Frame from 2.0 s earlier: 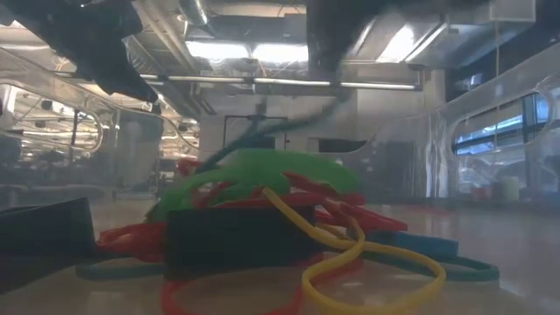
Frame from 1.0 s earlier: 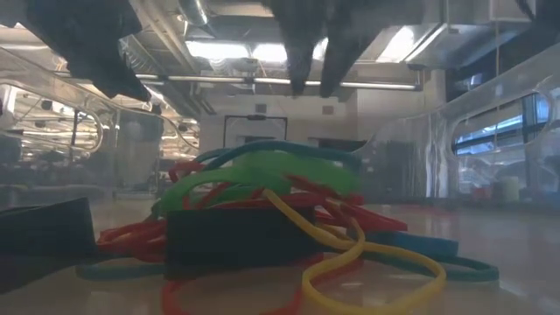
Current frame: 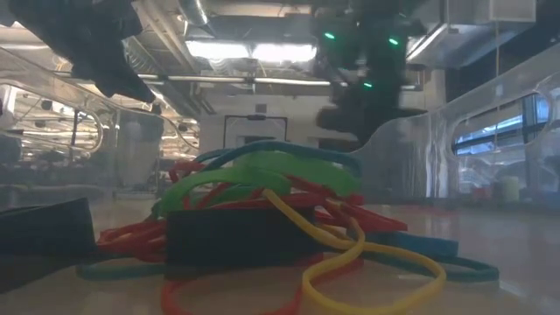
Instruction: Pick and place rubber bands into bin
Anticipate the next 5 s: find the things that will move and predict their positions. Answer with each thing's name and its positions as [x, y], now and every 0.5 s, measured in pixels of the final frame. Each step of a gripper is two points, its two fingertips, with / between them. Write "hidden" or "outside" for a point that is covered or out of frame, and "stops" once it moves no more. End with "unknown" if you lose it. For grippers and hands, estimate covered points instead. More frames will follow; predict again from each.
wide black rubber band: hidden hidden hidden hidden [387, 93] [340, 54] [408, 141] [465, 214] stops
robot's left gripper: [154, 100]/[154, 100] [159, 99]/[159, 99] [161, 99]/[161, 99] [161, 99]/[161, 99] [160, 99]/[160, 99] [158, 99]/[158, 99] [158, 100]/[158, 99] [157, 103]/[155, 99] [169, 126]/[164, 122] [194, 172]/[186, 171] [207, 234]/[206, 235]
robot's right gripper: [366, 171]/[366, 171] [425, 171]/[432, 170] [435, 194]/[454, 190] [439, 210]/[440, 210] [404, 132]/[404, 132] [348, 52]/[349, 52] [382, 78]/[401, 88] [434, 39]/[456, 58] [531, 59]/[532, 60] outside outside

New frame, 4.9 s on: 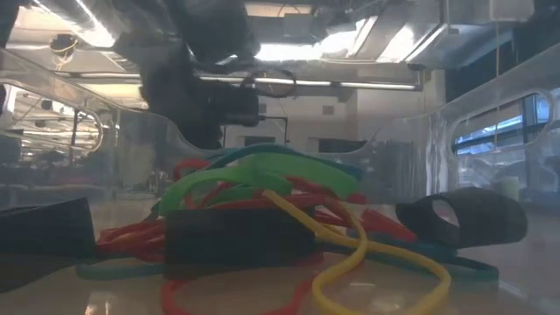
teal rubber band: [283, 163] [283, 163] [283, 163] [283, 163] [283, 164] [283, 173] stops
yellow rubber band: hidden hidden hidden hidden [235, 173] [184, 208] [153, 230] stops
robot's left gripper: [214, 227]/[211, 229] [228, 191]/[228, 191] [253, 103]/[253, 103] outside [269, 3]/[269, 3] [254, 204]/[254, 203] [264, 146]/[281, 127] [282, 74]/[296, 64] [279, 158]/[288, 156] [280, 210]/[285, 211] [300, 164]/[300, 164]
robot's right gripper: outside outside outside outside outside outside outside outside [537, 71]/[536, 72] [526, 72]/[525, 73] [526, 73]/[525, 73]

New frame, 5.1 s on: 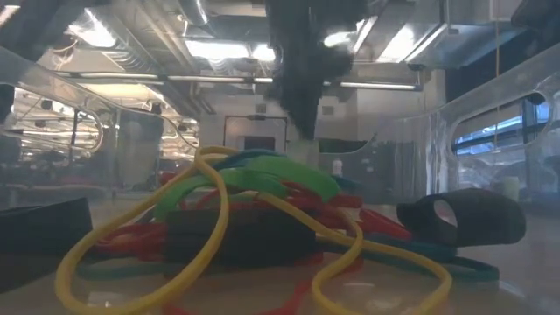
green rubber band: [306, 152] hidden [282, 122] [323, 158] [343, 193] stops
robot's left gripper: [308, 142]/[308, 142] outside [292, 95]/[292, 95] [326, 117]/[367, 91] [326, 21]/outside [307, 123]/[307, 123] [247, 131]/[247, 131] [228, 118]/[228, 118] [233, 115]/[233, 115] [234, 114]/[234, 114] [215, 126]/[215, 126]
robot's right gripper: [526, 74]/[525, 74] [527, 75]/[526, 76] [531, 75]/[530, 76] [534, 76]/[533, 77] [528, 69]/[527, 70] [477, 106]/[477, 107] [450, 158]/[450, 158] [438, 186]/[451, 186] [432, 221]/[443, 219] [421, 169]/[421, 169] [404, 70]/[404, 70]

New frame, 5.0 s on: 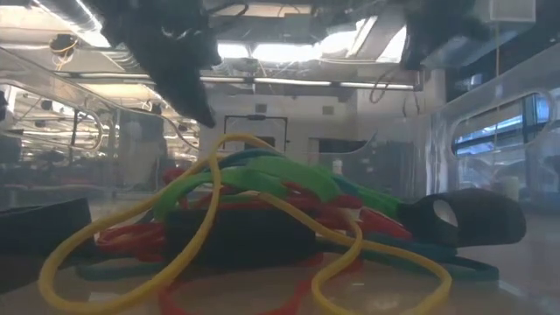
red rubber band: [396, 90] [277, 7] [281, 144] [299, 205] [299, 212] stops
robot's left gripper: [215, 126]/[215, 126] [179, 114]/[179, 114] [165, 100]/[165, 100] [154, 98]/[154, 98] [154, 98]/[154, 98] [156, 96]/[156, 96] [165, 89]/[165, 89] [169, 94]/[169, 94] stops
robot's right gripper: [404, 70]/[404, 70] outside [310, 96]/[310, 96] [267, 7]/[313, 41] outside outside outside outside outside outside outside

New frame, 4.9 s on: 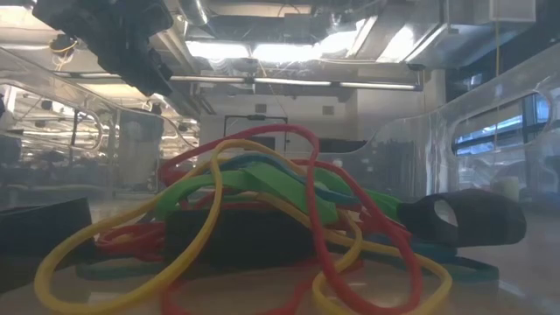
green rubber band: hidden [321, 81] [357, 147] [385, 200] [385, 200] [387, 206] [389, 213] stops
blue rubber band: hidden hidden hidden hidden hidden hidden hidden hidden [277, 105] hidden [198, 176]
robot's left gripper: [169, 94]/[169, 93] [169, 94]/[169, 93] [169, 94]/[169, 93] [173, 90]/[173, 90] [211, 105]/[211, 105] [259, 170]/[259, 166] [263, 214]/[265, 219] [250, 209]/[250, 209] [279, 99]/[279, 99] outside [208, 115]/[210, 111]
robot's right gripper: outside [325, 41]/[325, 41] [337, 72]/[362, 93] [360, 5]/[378, 35] [463, 97]/[463, 98] [522, 134]/[522, 134] [501, 118]/[501, 119] [469, 106]/[469, 107] [496, 126]/[495, 128] [535, 141]/[534, 142] outside

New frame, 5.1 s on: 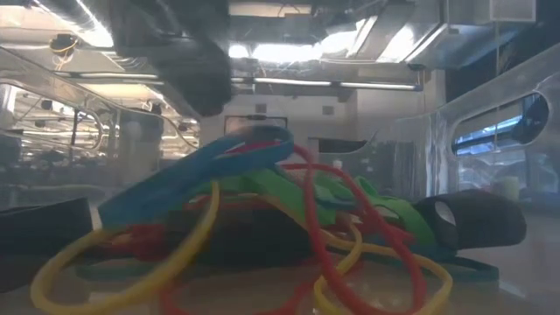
robot's left gripper: [215, 116]/[221, 108] [232, 72]/[249, 63] [229, 70]/[237, 60] [216, 86]/[222, 74] [204, 91]/[204, 80] [206, 88]/[207, 75] [201, 75]/[203, 57] [197, 71]/[200, 52] [209, 84]/[214, 67] [269, 125]/[275, 116] [277, 191]/[284, 192]
robot's right gripper: outside/[558, 145] outside/[532, 93] outside outside outside outside outside outside/[348, 0] outside outside [498, 132]/[498, 134]

